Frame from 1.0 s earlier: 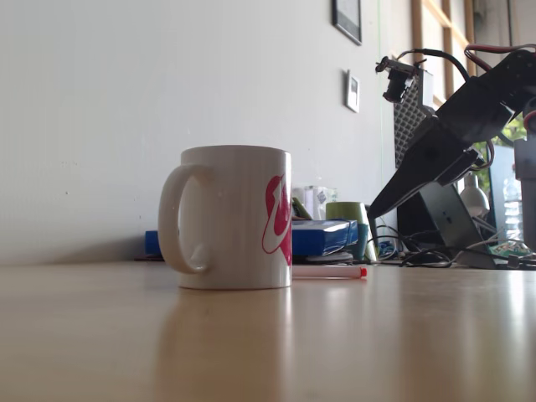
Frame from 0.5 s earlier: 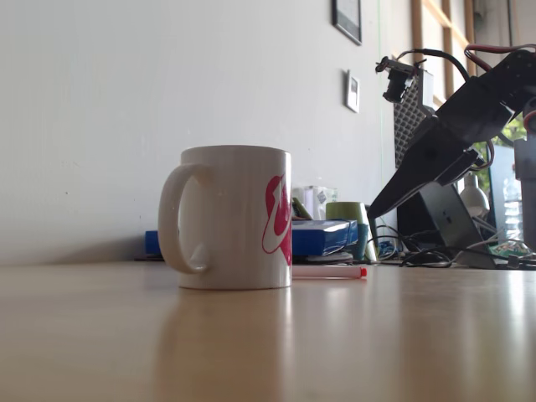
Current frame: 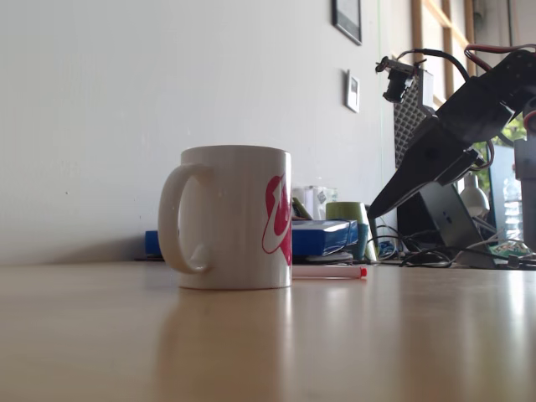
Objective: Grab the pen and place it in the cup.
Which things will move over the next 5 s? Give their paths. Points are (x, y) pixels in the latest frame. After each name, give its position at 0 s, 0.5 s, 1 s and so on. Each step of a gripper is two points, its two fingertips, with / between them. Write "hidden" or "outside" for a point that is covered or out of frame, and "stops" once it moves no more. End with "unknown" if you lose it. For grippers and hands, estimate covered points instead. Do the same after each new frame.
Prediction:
gripper: (370, 212)/(370, 212) (369, 212)/(369, 212) (369, 212)/(369, 212) (368, 212)/(369, 212) (372, 220)/(383, 213) (370, 230)/(379, 223) (360, 245)/(354, 238) (348, 252)/(344, 245) (338, 269)/(338, 263) (338, 281)/(343, 277) (340, 281)/(345, 278)

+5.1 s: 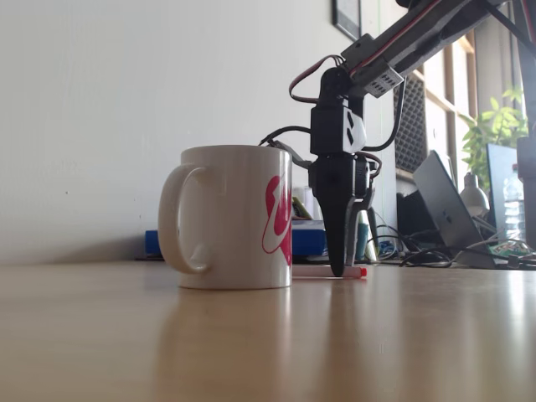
white pen with red cap: (299, 271) (302, 271) (293, 173) (280, 49) (266, 23) (250, 61) (235, 97) (227, 123) (219, 148) (226, 176) (258, 207)
white mug with red logo: (229, 218) (229, 218) (229, 218) (229, 218) (229, 218) (229, 218) (230, 218) (233, 217) (236, 216) (245, 216) (264, 218)
gripper: (340, 280)/(344, 278) (341, 279)/(342, 278) (319, 241)/(321, 241) (292, 65)/(294, 66) (263, 58)/(264, 59) (246, 93)/(247, 94) (253, 136)/(254, 137) (251, 172)/(252, 172) (244, 178)/(245, 178) (243, 181)/(248, 182) (245, 184)/(249, 184)

